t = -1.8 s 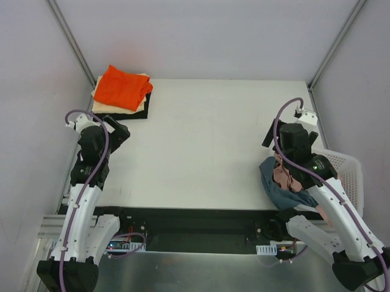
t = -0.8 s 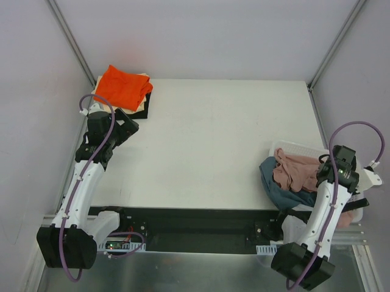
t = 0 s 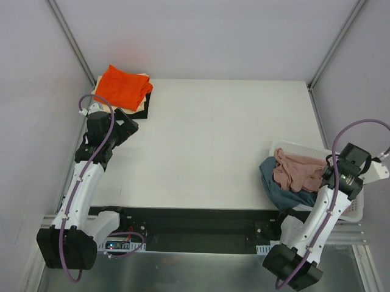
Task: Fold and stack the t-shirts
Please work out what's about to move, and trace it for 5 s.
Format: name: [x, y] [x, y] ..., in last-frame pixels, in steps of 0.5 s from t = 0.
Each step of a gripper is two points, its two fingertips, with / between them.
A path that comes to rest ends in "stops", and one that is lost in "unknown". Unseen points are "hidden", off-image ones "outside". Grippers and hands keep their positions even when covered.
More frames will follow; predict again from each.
pink printed t-shirt: [305, 175] [319, 145] [266, 109] [244, 123] [223, 138] [213, 144] [213, 145] [212, 145] [199, 149] [188, 153] [187, 152]
robot's left gripper: [120, 136]/[136, 123] [117, 134]/[134, 121] [118, 134]/[135, 121] [124, 140]/[140, 128] [126, 144]/[142, 132] [138, 144]/[154, 133] [166, 115]/[184, 111] [174, 126]/[174, 126] [147, 144]/[147, 144] [140, 150]/[140, 150] [140, 147]/[140, 147]
robot's right gripper: [336, 182]/[336, 182] [368, 73]/[368, 73] [261, 14]/[261, 14] [181, 30]/[181, 30] [171, 90]/[172, 90] [191, 124]/[210, 121] [235, 133]/[256, 135] [239, 137]/[260, 139] [228, 145]/[249, 144] [231, 155]/[251, 154] [240, 155]/[240, 155]

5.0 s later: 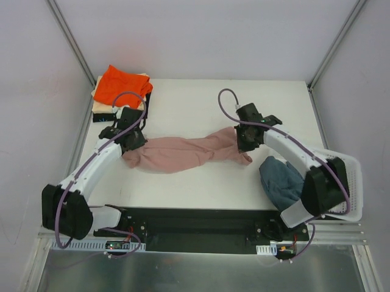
pink printed t-shirt: [187, 151] [183, 150] [189, 151] [192, 150] [193, 150] [193, 150] [199, 148] [180, 139] [176, 156] [191, 159] [192, 164]
robot's left gripper: [139, 143]/[140, 143] [117, 125]/[117, 125] [134, 113]/[146, 108] [146, 157]/[164, 148] [163, 174]/[169, 170] [167, 169]/[167, 169] [152, 133]/[152, 133] [79, 99]/[80, 99] [30, 111]/[30, 111] [108, 81]/[109, 81] [138, 113]/[139, 113]
robot's right gripper: [241, 151]/[241, 151] [271, 123]/[271, 123] [257, 110]/[257, 110] [259, 129]/[259, 129] [259, 135]/[259, 135] [260, 137]/[260, 137] [261, 124]/[261, 124] [285, 93]/[285, 93] [319, 98]/[319, 98] [255, 64]/[255, 64] [232, 111]/[233, 111]

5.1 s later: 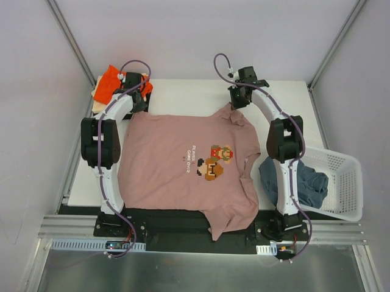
pink printed t-shirt: [190, 167] [189, 172] [189, 177] [189, 178] [189, 178] [189, 178] [189, 178] [185, 179] [177, 178] stops
robot's left gripper: [139, 110]/[140, 110] [134, 124]/[134, 124] [126, 147]/[126, 146] [114, 157]/[131, 146] [128, 150]/[145, 139] [129, 156]/[146, 144] [128, 159]/[145, 147] [121, 160]/[137, 147] [113, 161]/[126, 146] stops
robot's right gripper: [232, 109]/[233, 109] [234, 118]/[234, 117] [239, 143]/[240, 142] [230, 161]/[248, 154] [221, 149]/[238, 146] [214, 165]/[230, 159] [210, 179]/[224, 170] [233, 156]/[253, 156] [230, 155]/[242, 156] [231, 161]/[236, 162] [236, 166]/[236, 166]

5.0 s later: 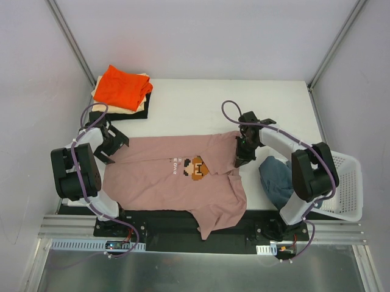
pink printed t-shirt: [177, 178] [177, 178] [177, 178] [177, 178] [180, 174] [181, 170] [182, 170] [182, 170] [184, 166] [188, 156] [188, 156]
robot's left gripper: [113, 161]/[126, 146] [113, 161]/[126, 146] [112, 162]/[125, 146] [112, 162]/[125, 146] [112, 161]/[125, 146] [112, 161]/[126, 146] [113, 161]/[126, 146] [113, 161]/[127, 146] [117, 152]/[132, 138] [121, 143]/[134, 129] [116, 151]/[129, 135]
robot's right gripper: [236, 166]/[236, 166] [236, 169]/[248, 170] [243, 147]/[252, 148] [244, 148]/[247, 149] [250, 138]/[250, 138] [246, 131]/[263, 128] [232, 144]/[246, 146] [231, 155]/[243, 156] [234, 149]/[246, 153] [237, 135]/[250, 140] [233, 129]/[251, 131]

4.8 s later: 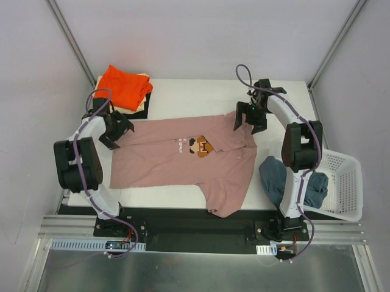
robot's left gripper: [120, 145]/[133, 131] [109, 183]/[121, 164] [114, 194]/[119, 181] [116, 192]/[119, 184] [117, 187]/[118, 187] [117, 186]/[117, 186] [117, 185]/[117, 185] [117, 185]/[117, 184] [117, 185]/[117, 184] [117, 184]/[117, 183] [116, 177]/[116, 176]
robot's right gripper: [235, 130]/[251, 133] [233, 133]/[251, 135] [232, 135]/[250, 137] [234, 136]/[252, 138] [233, 138]/[250, 140] [213, 158]/[230, 151] [222, 209]/[235, 197] [220, 219]/[230, 211] [221, 208]/[226, 205] [227, 200]/[227, 200] [229, 170]/[229, 170]

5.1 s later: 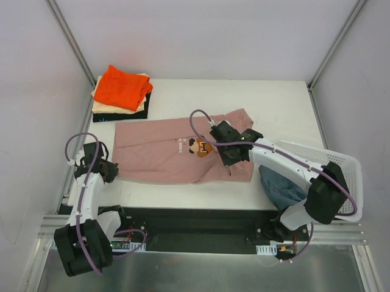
pink printed t-shirt: [186, 150] [186, 144] [185, 141] stops
robot's left gripper: [115, 173]/[115, 173] [117, 162]/[117, 162] [117, 152]/[117, 151] [111, 155]/[120, 136] [114, 155]/[124, 136] [118, 158]/[129, 141] [119, 159]/[130, 142] [121, 158]/[132, 141] [122, 157]/[133, 140] [132, 134]/[145, 119] [138, 145]/[150, 131]
robot's right gripper: [229, 162]/[229, 162] [228, 134]/[228, 134] [229, 124]/[229, 124] [218, 122]/[235, 117] [209, 136]/[227, 134] [204, 140]/[221, 140] [191, 118]/[207, 118] [204, 135]/[222, 133] [216, 111]/[233, 111] [205, 138]/[223, 135] [212, 146]/[230, 149]

